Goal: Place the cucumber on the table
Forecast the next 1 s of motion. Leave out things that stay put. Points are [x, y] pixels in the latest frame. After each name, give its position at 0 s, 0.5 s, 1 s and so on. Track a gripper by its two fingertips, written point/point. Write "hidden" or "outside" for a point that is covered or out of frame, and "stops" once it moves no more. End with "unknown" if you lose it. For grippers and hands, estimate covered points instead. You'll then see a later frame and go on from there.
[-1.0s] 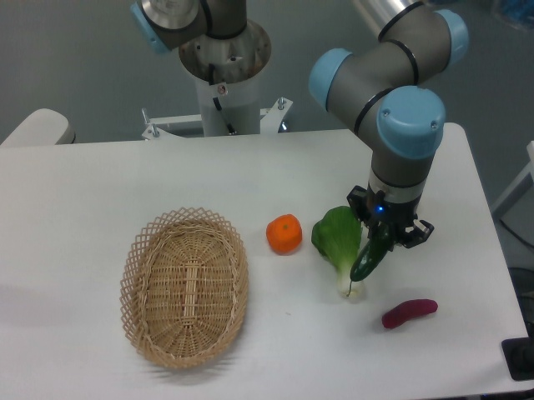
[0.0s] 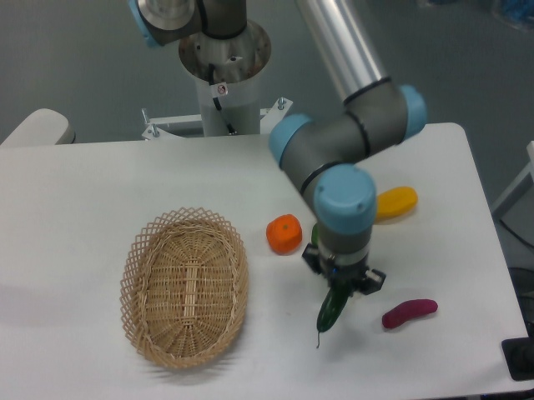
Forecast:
dark green cucumber: [335, 303] [311, 323] [297, 323]
black robot gripper: [330, 288]/[351, 294] [304, 308]/[325, 311] [290, 308]/[310, 312]

